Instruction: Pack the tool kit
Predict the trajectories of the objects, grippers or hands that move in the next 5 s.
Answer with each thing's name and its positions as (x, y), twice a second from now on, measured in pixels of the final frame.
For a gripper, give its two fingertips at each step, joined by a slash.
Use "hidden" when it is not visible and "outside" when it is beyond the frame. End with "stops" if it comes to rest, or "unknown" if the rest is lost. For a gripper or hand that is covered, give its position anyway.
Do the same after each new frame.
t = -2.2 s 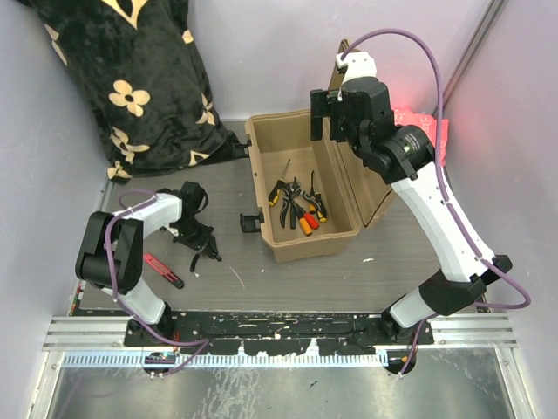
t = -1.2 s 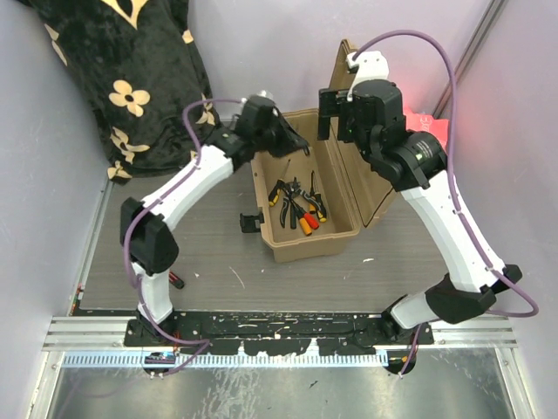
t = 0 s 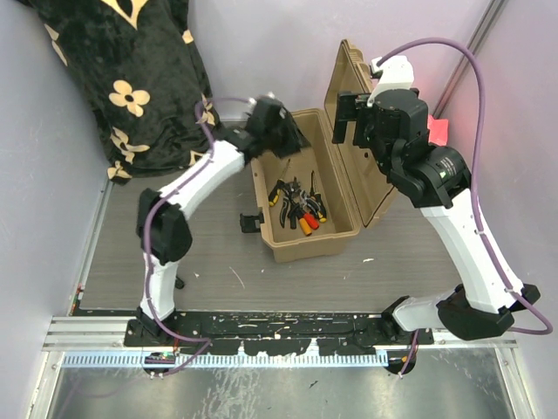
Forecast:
red utility knife: (163, 271) (163, 271) (163, 271) (163, 268) (164, 265) (179, 226) (268, 114) (302, 158) (321, 190) (323, 201) (323, 201)
robot's left gripper: (300, 147)/(307, 143) (151, 143)/(155, 135) (167, 274)/(177, 259) (167, 289)/(178, 273) (168, 292)/(178, 277) (175, 234)/(177, 231) (289, 135)/(293, 134) (322, 186)/(326, 185) (312, 209)/(323, 207) (313, 174)/(326, 171) (226, 83)/(240, 76)
robot's right gripper: (338, 117)/(381, 116) (320, 120)/(359, 117) (308, 121)/(346, 116) (309, 119)/(347, 115) (311, 121)/(350, 116) (314, 119)/(353, 115) (337, 112)/(379, 114) (381, 110)/(425, 119) (379, 110)/(423, 119) (377, 101)/(422, 110) (384, 22)/(425, 32)

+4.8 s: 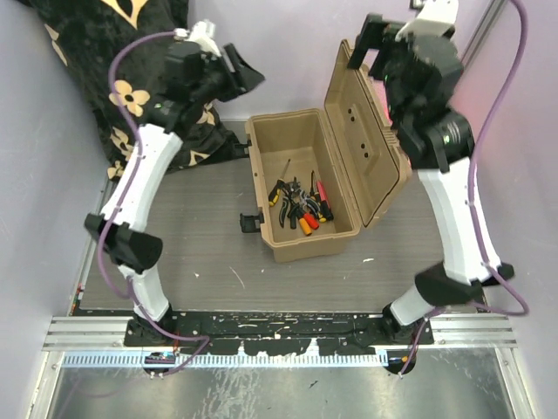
tan toolbox with hinged lid: (323, 168) (323, 168) (321, 169) (311, 171) (304, 177) (303, 182) stops
robot's left gripper: (249, 83)/(263, 77) (187, 142)/(200, 132) (191, 162)/(204, 153) (201, 167)/(214, 159) (203, 170)/(215, 162) (213, 169)/(224, 160) (226, 164)/(237, 155) (227, 165)/(238, 157) (228, 165)/(239, 157) (228, 165)/(239, 157) (228, 170)/(238, 162)
robot's right gripper: (362, 35)/(407, 42) (428, 86)/(453, 104) (378, 121)/(395, 133) (352, 123)/(366, 132) (334, 129)/(348, 136) (286, 141)/(308, 139) (276, 161)/(303, 155) (263, 164)/(291, 156) (261, 166)/(290, 158) (261, 167)/(290, 160) (261, 170)/(291, 163)

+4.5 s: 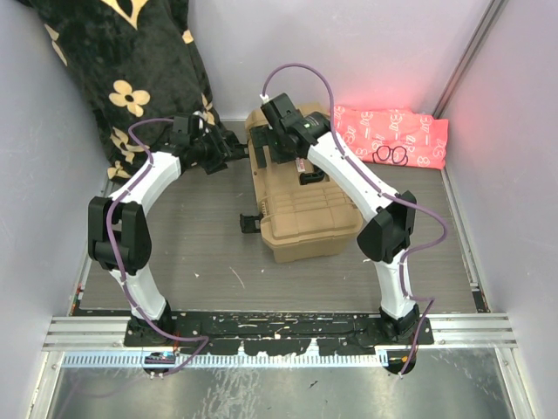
robot's left gripper: (228, 165)/(239, 157) (228, 170)/(238, 162) (226, 168)/(237, 160) (217, 165)/(228, 156) (215, 165)/(226, 156) (214, 170)/(224, 160) (222, 165)/(228, 154) (232, 165)/(236, 154) (238, 167)/(240, 157) (240, 155)/(241, 146) (240, 155)/(242, 145)
robot's right gripper: (261, 167)/(291, 160) (261, 171)/(291, 163) (261, 171)/(291, 164) (262, 172)/(291, 165) (260, 179)/(289, 170) (260, 185)/(289, 175) stops

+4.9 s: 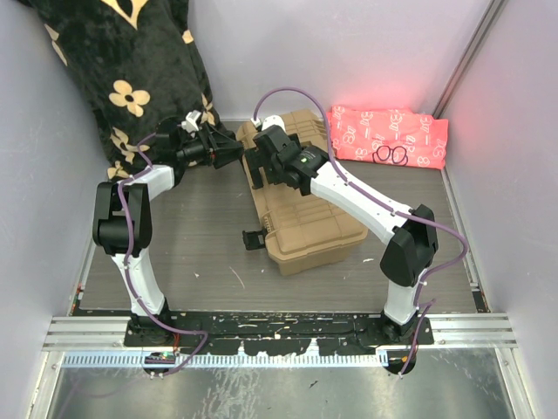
robot's left gripper: (240, 155)/(242, 145) (240, 154)/(242, 147) (240, 154)/(241, 147) (236, 155)/(237, 148) (232, 159)/(233, 151) (224, 142)/(225, 136) (214, 152)/(216, 145) (213, 177)/(218, 167) (226, 174)/(230, 163) (234, 171)/(237, 160) (234, 166)/(236, 154)

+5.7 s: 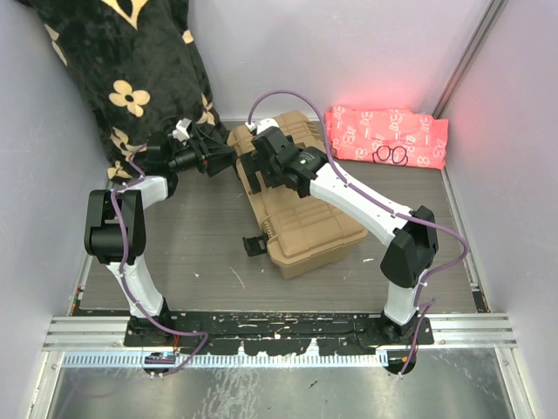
robot's left gripper: (233, 161)/(234, 149) (232, 160)/(233, 148) (232, 159)/(233, 152) (231, 159)/(232, 152) (225, 159)/(226, 152) (227, 155)/(228, 147) (228, 138)/(230, 133) (225, 136)/(226, 134) (209, 168)/(214, 152) (229, 166)/(231, 149) (231, 163)/(232, 145)

